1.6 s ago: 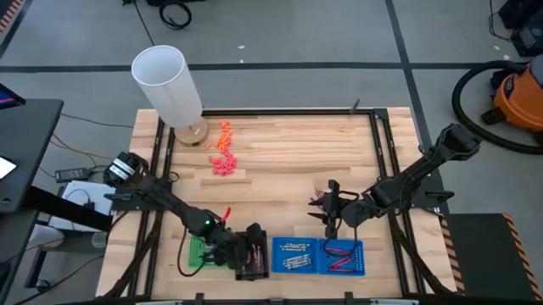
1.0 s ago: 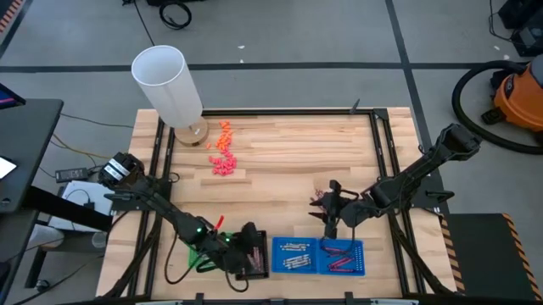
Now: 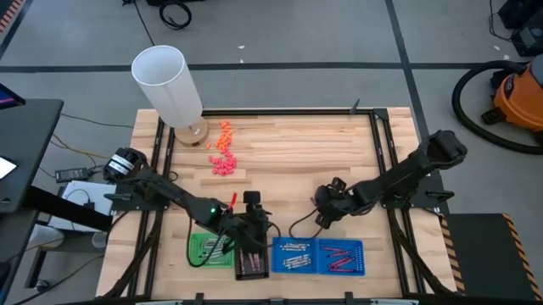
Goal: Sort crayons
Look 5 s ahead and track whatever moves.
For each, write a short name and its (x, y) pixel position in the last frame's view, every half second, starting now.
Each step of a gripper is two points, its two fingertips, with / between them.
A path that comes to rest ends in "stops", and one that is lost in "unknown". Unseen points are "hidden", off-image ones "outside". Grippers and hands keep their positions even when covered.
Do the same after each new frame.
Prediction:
red crayon: (319, 205) hidden hidden hidden hidden hidden (341, 262) stops
robot's left gripper: (272, 214)/(272, 225) (268, 218)/(268, 228) (265, 222)/(264, 232) (270, 222)/(268, 232) (272, 218)/(271, 228) (274, 222)/(273, 232) (268, 227)/(266, 238) (262, 220)/(260, 231) (250, 200)/(249, 210) (250, 172)/(253, 182) (248, 159)/(252, 169)
robot's right gripper: (316, 205)/(319, 199) (312, 202)/(315, 196) (311, 204)/(312, 202) (306, 209)/(307, 208) (322, 237)/(322, 236) (337, 254)/(336, 250) (331, 243)/(331, 237) (323, 209)/(323, 203) (324, 192)/(325, 186) (332, 171)/(335, 167) (336, 165)/(340, 161)

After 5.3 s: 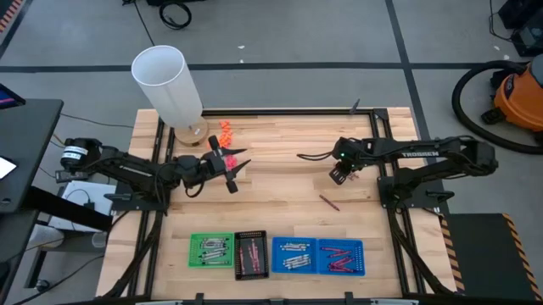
red crayon: (329, 202) (329, 202) (329, 202) (329, 202) (329, 202) (329, 202) (329, 202) (327, 205) (321, 208) (308, 211) (302, 228)
robot's right gripper: (337, 169)/(340, 165) (328, 181)/(331, 177) (322, 187)/(325, 182) (322, 195)/(324, 190) (320, 199)/(323, 194) (319, 203)/(323, 195) (324, 205)/(328, 197) (325, 204)/(327, 201) (321, 205)/(321, 204) (305, 209)/(305, 208) (298, 226)/(299, 224)

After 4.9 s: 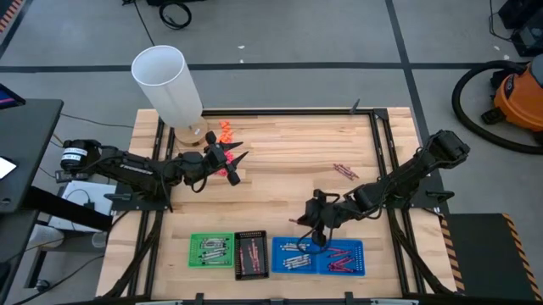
red crayon: (300, 223) (311, 247) (332, 253) (335, 254) stops
robot's right gripper: (298, 222)/(298, 220) (308, 247)/(308, 245) (330, 256)/(330, 255) (336, 253)/(337, 249) (332, 229)/(333, 223) (336, 207)/(338, 202) (335, 190)/(338, 185) (337, 176)/(340, 172) (341, 168)/(345, 164) stops

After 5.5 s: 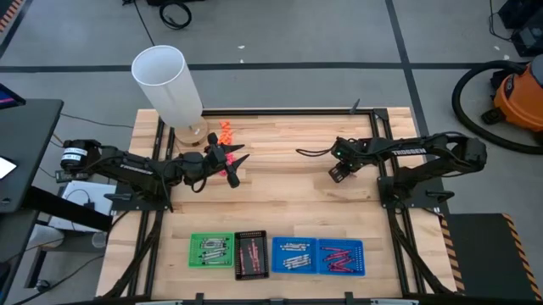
pink crayon: (347, 170) (329, 175) (310, 179) (296, 181) (292, 180) (291, 180) (291, 180) (278, 209) (265, 237) (253, 257) (251, 258)
robot's left gripper: (245, 146)/(250, 154) (245, 146)/(250, 154) (254, 176)/(253, 186) (255, 178)/(254, 188) (276, 177)/(277, 187) (296, 177)/(296, 187) (299, 182)/(299, 184) (291, 198)/(291, 201) (271, 241)/(270, 242) (258, 250)/(257, 251) (253, 244)/(249, 248)
robot's right gripper: (340, 171)/(344, 168) (339, 170)/(339, 170) (314, 171)/(314, 170) (292, 184)/(291, 183) (288, 177)/(288, 175) (288, 179)/(288, 178) (289, 181)/(288, 177) (296, 189)/(295, 183) (298, 195)/(297, 189) stops

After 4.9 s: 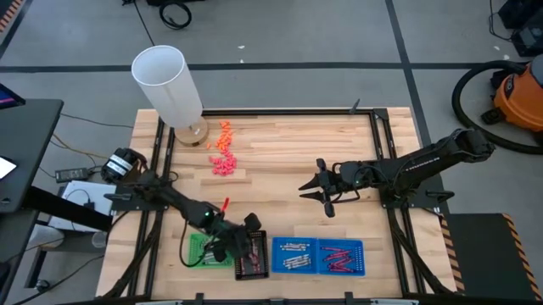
pink crayon: hidden hidden hidden hidden hidden hidden hidden hidden hidden (316, 205) (320, 227)
robot's left gripper: (253, 245)/(250, 247) (259, 236)/(251, 243) (261, 232)/(256, 239) (265, 208)/(262, 216) (266, 183)/(266, 192) (266, 185)/(266, 193) (266, 192)/(265, 201) (264, 196)/(262, 204) stops
robot's right gripper: (300, 196)/(299, 190) (300, 196)/(299, 190) (300, 192)/(300, 187) (311, 184)/(312, 179) (329, 177)/(332, 173) (339, 180)/(342, 177) (341, 184)/(343, 182) (336, 185)/(336, 184) (322, 190)/(322, 189) (315, 206)/(315, 206) (326, 231)/(325, 230)

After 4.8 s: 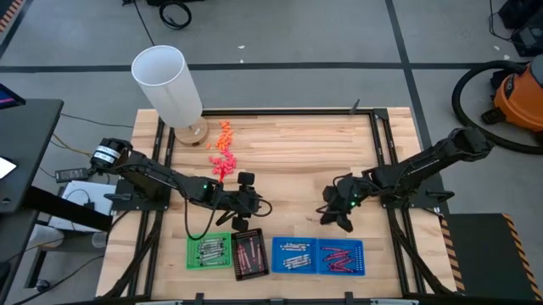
pink crayon: (317, 221) (324, 236) (331, 247) (320, 224) (310, 201) (305, 186) (304, 181) (304, 180) (301, 184) (290, 201) (268, 234)
robot's left gripper: (262, 197)/(261, 206) (263, 197)/(262, 206) (266, 197)/(264, 206) (282, 201)/(280, 211) (289, 190)/(289, 200) (291, 171)/(293, 186) (296, 171)/(299, 185) (307, 174)/(308, 182) (308, 178)/(308, 179) (300, 202)/(300, 204) (271, 234)/(271, 235)
robot's right gripper: (321, 222)/(321, 222) (329, 238)/(328, 237) (338, 249)/(337, 249) (317, 231)/(317, 230) (302, 199)/(302, 198) (301, 186)/(301, 184) (301, 180)/(301, 179) (301, 181)/(301, 179) (300, 183)/(301, 178) (301, 191)/(302, 182) (304, 192)/(305, 184)

